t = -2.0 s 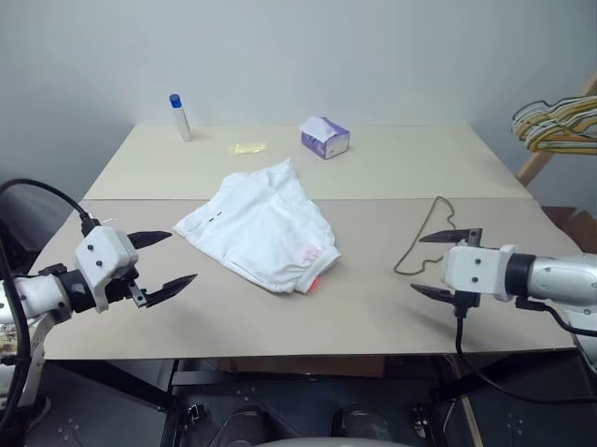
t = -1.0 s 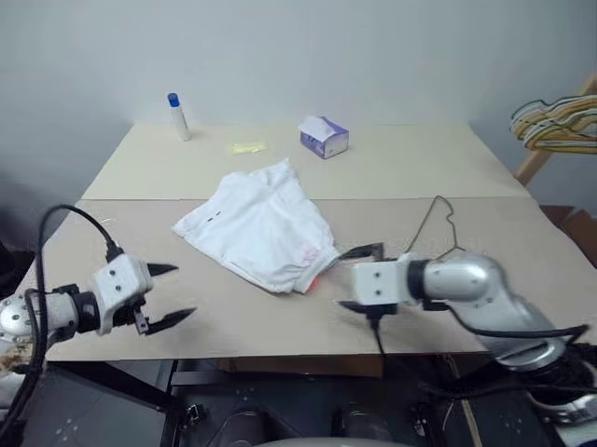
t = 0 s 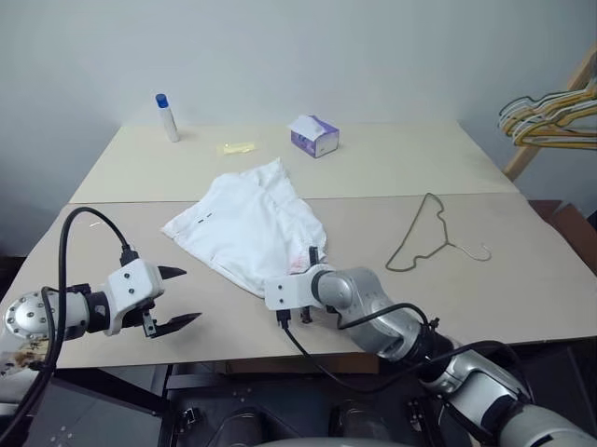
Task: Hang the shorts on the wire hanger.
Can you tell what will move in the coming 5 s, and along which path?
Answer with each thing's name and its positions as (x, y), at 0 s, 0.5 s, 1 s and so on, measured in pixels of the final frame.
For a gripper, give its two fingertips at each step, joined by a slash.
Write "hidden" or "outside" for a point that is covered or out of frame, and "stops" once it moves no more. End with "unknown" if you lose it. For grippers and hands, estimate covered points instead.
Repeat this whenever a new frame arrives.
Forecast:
white shorts: (248, 230) (266, 247) (275, 253) (275, 251) (271, 250) (263, 279) (264, 208) (252, 144) (259, 265) (260, 271) (253, 275)
green wire hanger: (426, 238) (424, 238) (421, 237) (419, 236) (410, 234) (419, 238) (415, 237) (385, 230) (416, 236) stops
left gripper: (187, 272)/(202, 313) (177, 271)/(188, 312) (186, 268)/(191, 304) (203, 264)/(205, 288) (196, 277)/(199, 283) (147, 323)/(149, 331) (183, 179)/(184, 185) (148, 90)/(151, 96) (149, 333)/(150, 339) (175, 331)/(171, 345) (173, 252)/(178, 302)
right gripper: (283, 277)/(281, 290) (329, 284)/(330, 294) (348, 285)/(350, 295) (347, 282)/(350, 291) (341, 277)/(344, 287) (340, 324)/(341, 333) (338, 213)/(338, 219) (334, 171)/(332, 179) (313, 284)/(316, 292) (328, 296)/(333, 310) (366, 232)/(358, 273)

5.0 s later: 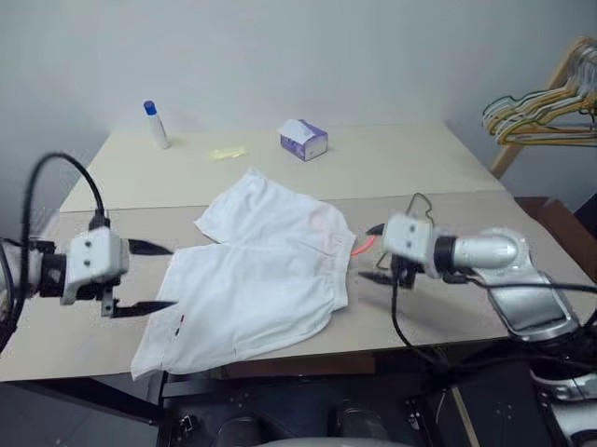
white shorts: (253, 275) (249, 277) (244, 277) stops
green wire hanger: (416, 237) (409, 235) (406, 234) (407, 233) (406, 233) (395, 225) (340, 183) (299, 161) (290, 156) (282, 150) (258, 142)
left gripper: (173, 252)/(178, 302) (238, 229)/(243, 277) (249, 216)/(255, 267) (258, 206)/(266, 259) (260, 207)/(270, 259) (262, 202)/(272, 249) (278, 172)/(284, 192) (286, 153)/(288, 157) (273, 147)/(276, 151) (260, 141)/(263, 146) (230, 135)/(231, 140)
right gripper: (366, 232)/(358, 273) (395, 237)/(375, 259) (397, 242)/(379, 259) (402, 248)/(385, 257) (403, 252)/(393, 258) (396, 250)/(391, 254) (354, 224)/(349, 228) (326, 210)/(319, 216) (330, 201)/(314, 218) (335, 193)/(310, 221) (333, 198)/(312, 221)

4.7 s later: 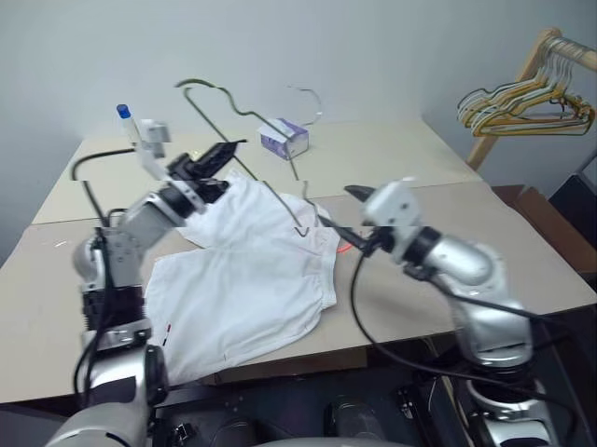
white shorts: (240, 278) (241, 278) (242, 278) (243, 278) (243, 278) (244, 278) (248, 276) (250, 276) stops
green wire hanger: (262, 147) (256, 138) (250, 129) (245, 125) (264, 120) (336, 172) (398, 271) (397, 280) (406, 283) (395, 280) (380, 263)
left gripper: (237, 142)/(238, 146) (225, 130)/(227, 135) (213, 119)/(216, 125) (207, 115)/(209, 120) (220, 148)/(226, 160) (242, 201)/(252, 229) (246, 217)/(255, 254) (249, 226)/(255, 266) (250, 232)/(255, 272) stops
right gripper: (344, 188)/(317, 217) (325, 205)/(308, 225) (306, 221)/(298, 232) (293, 232)/(291, 238) (299, 225)/(297, 230) (357, 256)/(355, 261) (420, 326)/(418, 331) (417, 331)/(416, 336) (426, 336)/(424, 340) (419, 335)/(417, 339) (406, 316)/(404, 320)

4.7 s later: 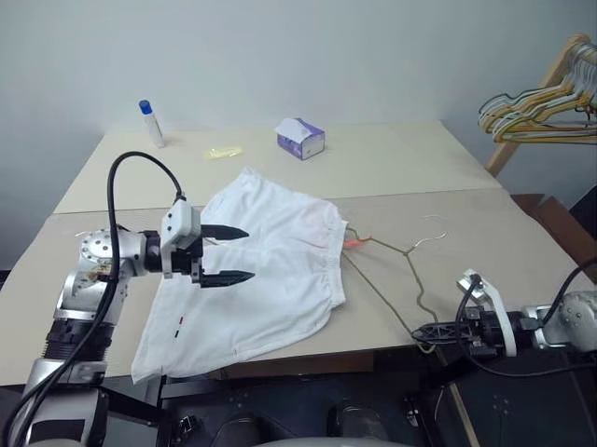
white shorts: (253, 276) (256, 272) (258, 268) (255, 266) (249, 272) (243, 277) (242, 278) (240, 278) (238, 277) stops
green wire hanger: (387, 277) (375, 254) (364, 231) (338, 204) (308, 203) (285, 218) (279, 219) (275, 215) (275, 206) (274, 189) (275, 178)
left gripper: (250, 235)/(256, 275) (251, 237)/(258, 276) (252, 239)/(259, 278) (239, 189)/(250, 233) (227, 144)/(236, 190) (238, 166)/(239, 206) (245, 198)/(243, 220) (242, 204)/(245, 213) (237, 196)/(241, 204) (233, 183)/(238, 191) (232, 173)/(237, 181)
right gripper: (413, 332)/(411, 336) (401, 305)/(400, 310) (389, 279)/(388, 283) (370, 255)/(368, 259) (354, 248)/(352, 253) (343, 252)/(341, 257) (340, 253)/(339, 258) (339, 250)/(337, 254) (397, 183)/(374, 206) (401, 182)/(375, 205) (336, 234)/(328, 244)

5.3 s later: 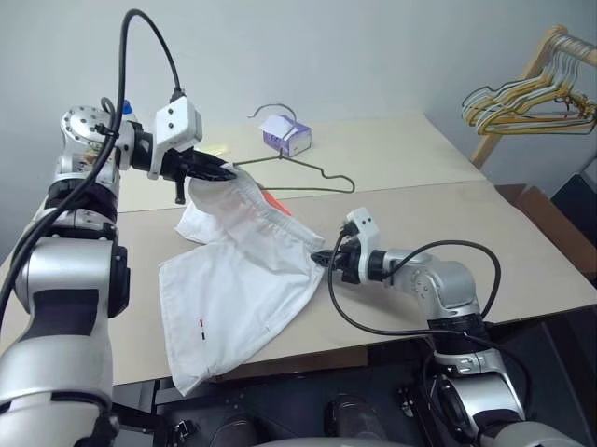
white shorts: (236, 273) (267, 266) (279, 265) (279, 266) (282, 263) (285, 260) (289, 256) (290, 255) (292, 256) (322, 251) (405, 238)
green wire hanger: (275, 173) (267, 175) (260, 181) (257, 193) (259, 196) (263, 193) (267, 190) (269, 191) (277, 192) (337, 183) (466, 176)
left gripper: (232, 169)/(237, 176) (219, 173)/(224, 182) (211, 181)/(216, 189) (211, 188)/(216, 196) (214, 189)/(219, 197) (218, 187)/(223, 195) (221, 186)/(227, 193) (222, 180)/(229, 193) (216, 150)/(228, 178) (215, 115)/(234, 158) (232, 119)/(252, 164)
right gripper: (312, 253)/(311, 258) (344, 221)/(343, 225) (356, 209)/(355, 213) (355, 205)/(354, 209) (349, 197)/(346, 205) (341, 190)/(334, 206) (333, 184)/(323, 207) (329, 186)/(317, 206) (334, 193)/(322, 205) (380, 199)/(372, 207) (472, 195)/(468, 201)

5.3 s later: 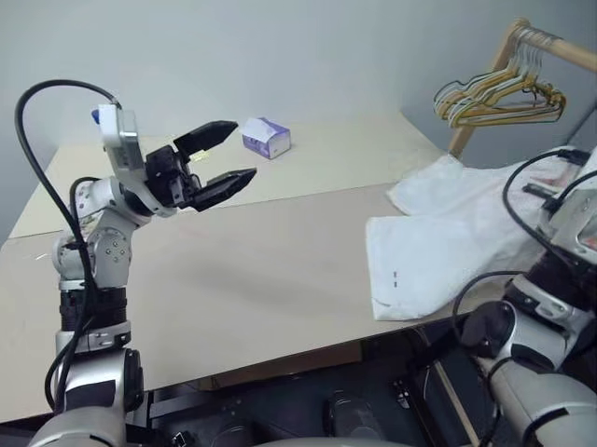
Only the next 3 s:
white shorts: (466, 228) (527, 228) (536, 231) (539, 233) (539, 233) (539, 233) (555, 268)
left gripper: (239, 124)/(257, 170) (235, 114)/(257, 160) (236, 119)/(257, 165) (237, 119)/(258, 166) (238, 121)/(257, 169) (220, 141)/(244, 182) (179, 199)/(209, 230)
right gripper: (528, 184)/(522, 189) outside outside outside outside (550, 39)/(521, 58) (392, 174)/(363, 213)

